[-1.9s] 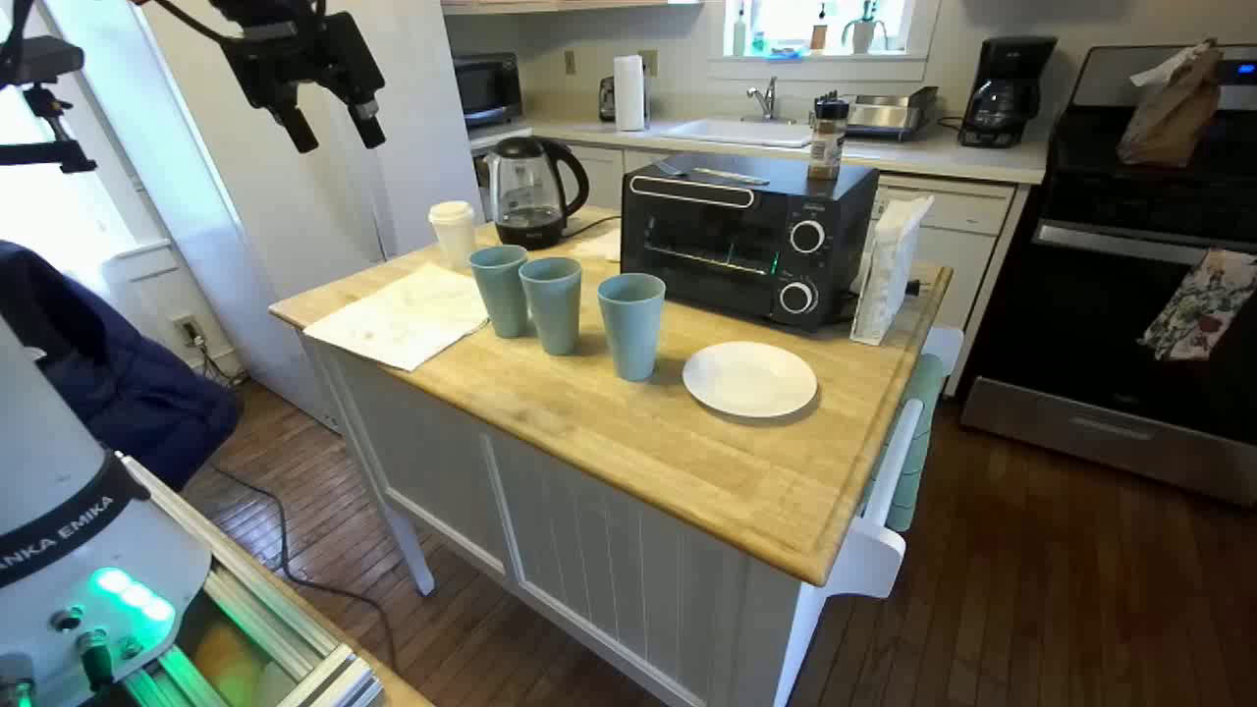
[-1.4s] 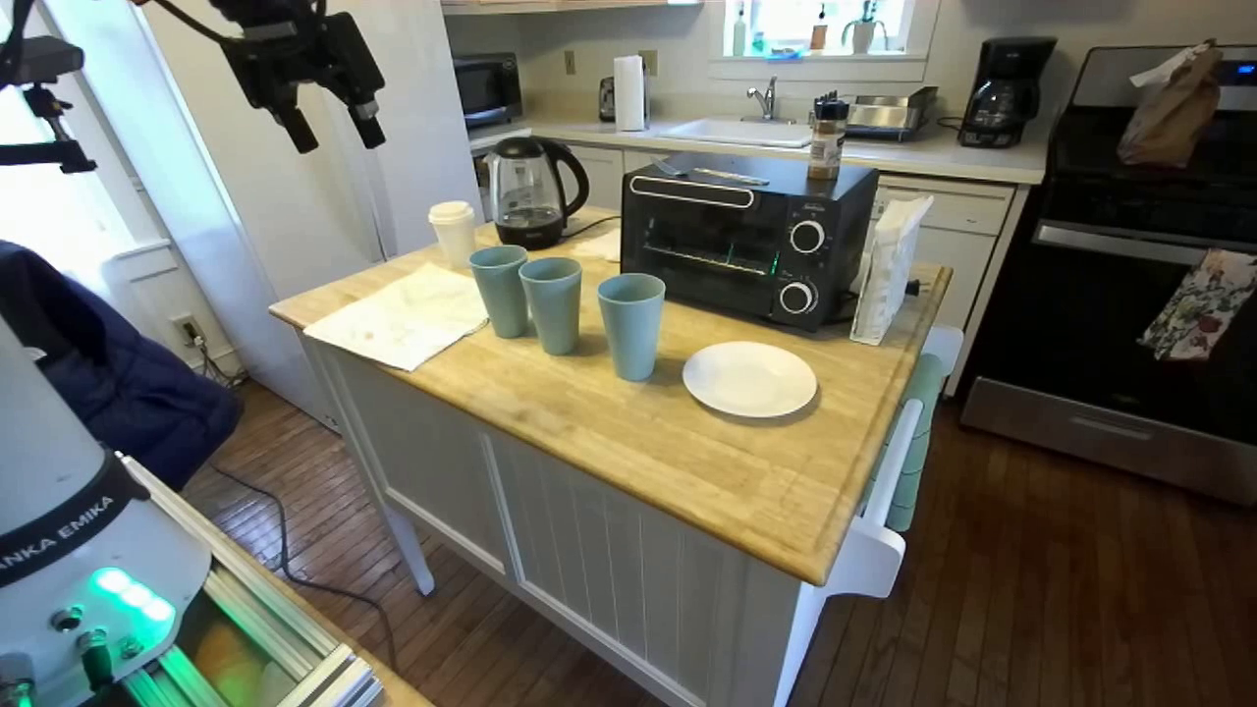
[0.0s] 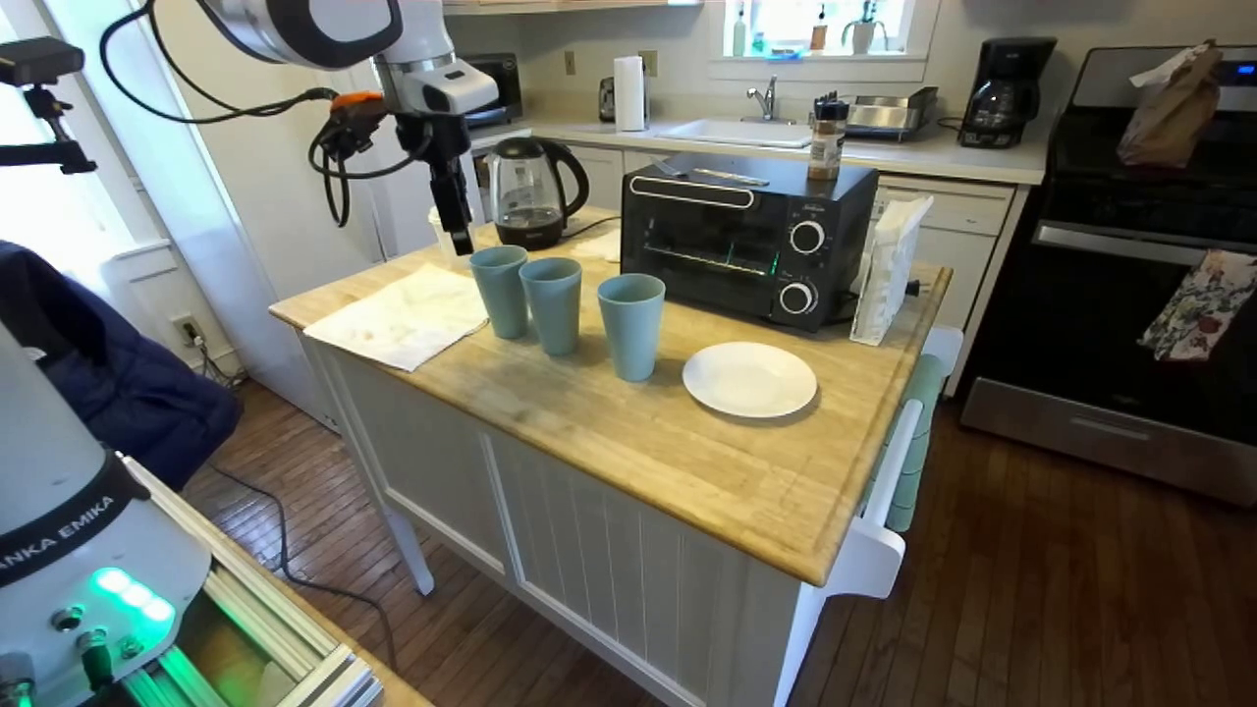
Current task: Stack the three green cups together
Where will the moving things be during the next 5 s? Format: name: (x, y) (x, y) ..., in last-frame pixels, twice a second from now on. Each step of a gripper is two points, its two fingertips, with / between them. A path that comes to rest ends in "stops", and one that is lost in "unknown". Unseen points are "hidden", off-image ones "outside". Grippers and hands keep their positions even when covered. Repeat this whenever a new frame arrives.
green cup: (503, 291) (503, 291) (503, 291) (503, 291) (502, 290) (499, 284) (495, 267) (494, 242) (493, 229) (493, 230) (499, 197)
gripper: (467, 251)/(466, 223) (476, 275)/(483, 246) (485, 288)/(493, 259) (490, 296)/(497, 275) (492, 293)/(494, 288) (492, 289)/(493, 287) (490, 267)/(490, 265) (487, 233)/(487, 231) (486, 231)/(487, 230) (486, 232)/(487, 230) (491, 203)/(491, 202)

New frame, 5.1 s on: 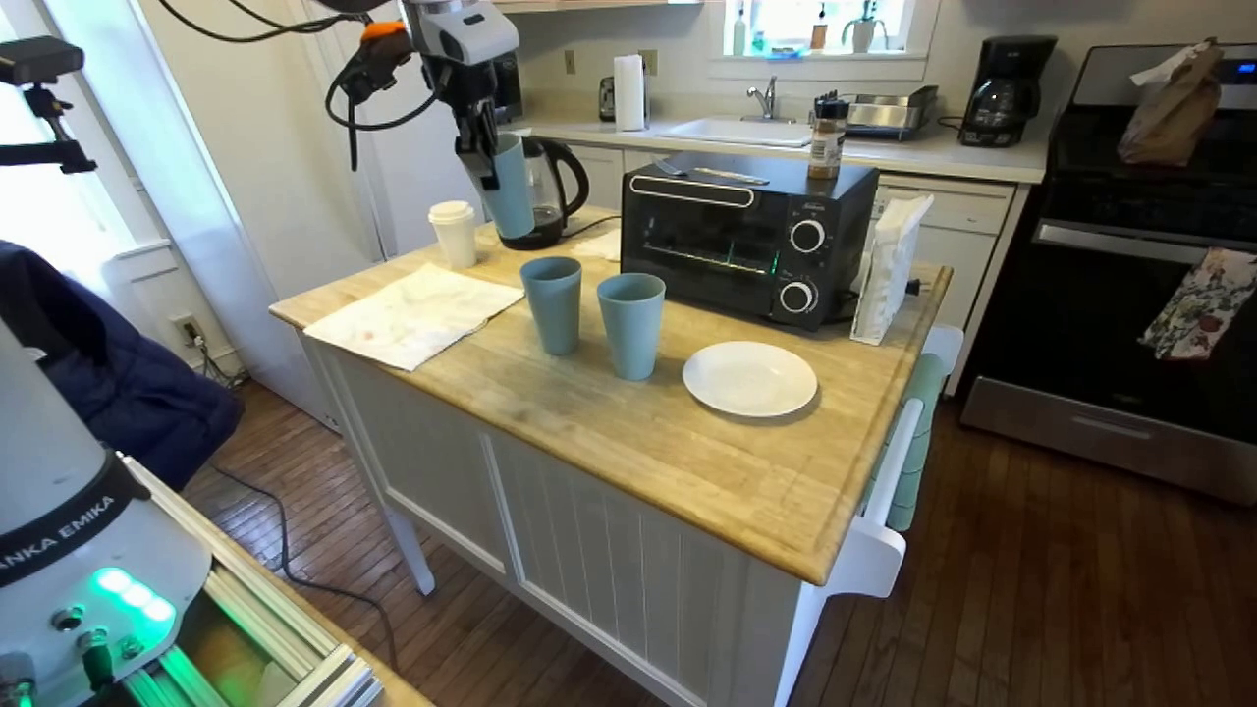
green cup: (501, 187) (527, 182) (537, 195) (539, 218) (543, 241) (547, 267) (552, 293) stops
gripper: (494, 189)/(494, 187) (521, 171)/(521, 169) (527, 198)/(528, 197) (531, 219)/(532, 217) (537, 234)/(538, 232) (541, 243)/(542, 242) (576, 246)/(585, 228) (624, 270)/(622, 239) (633, 305)/(625, 273) (626, 328)/(620, 306) (628, 318)/(627, 316)

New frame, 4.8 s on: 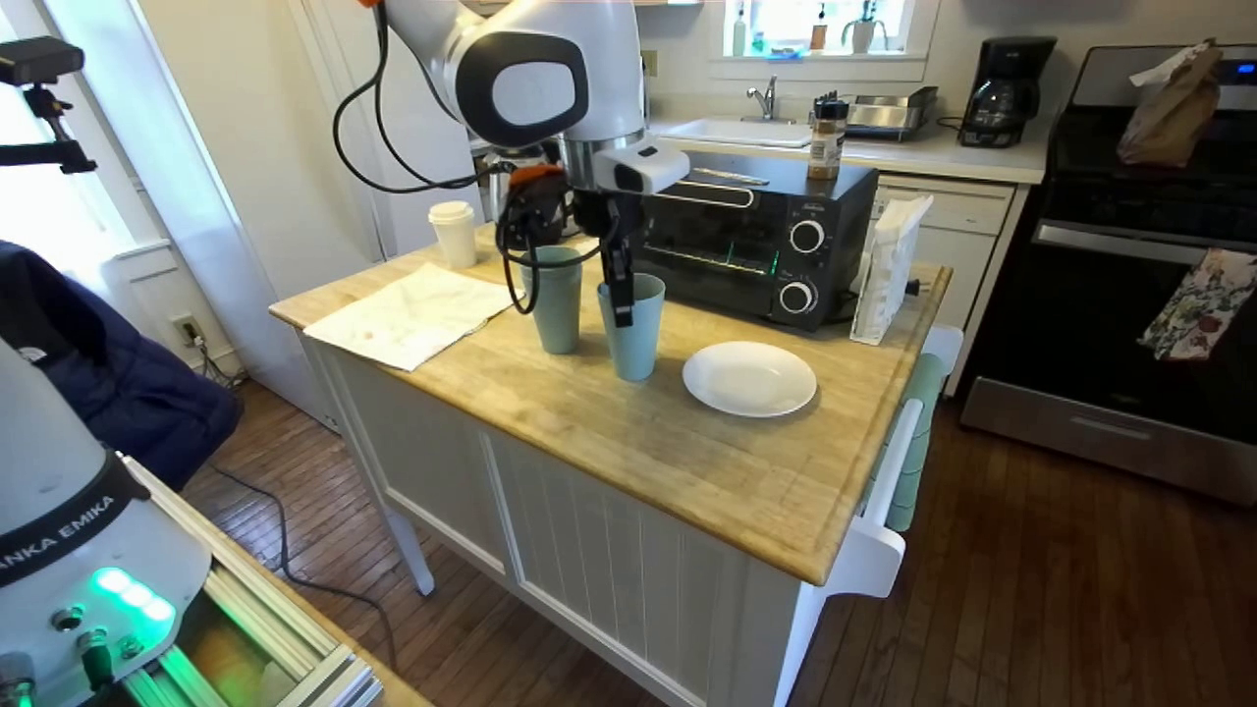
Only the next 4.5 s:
green cup: (631, 324) (632, 313) (635, 250) (591, 187) (544, 166) (523, 183) (527, 204) (535, 219) (545, 260) (550, 285)
gripper: (625, 325)/(623, 314) (633, 312)/(632, 310) (642, 253)/(641, 251) (596, 172)/(596, 170) (543, 154)/(542, 152) (531, 176)/(530, 175) (539, 195)/(538, 194) (545, 209)/(544, 208) (554, 217)/(546, 205) (575, 192)/(547, 165)

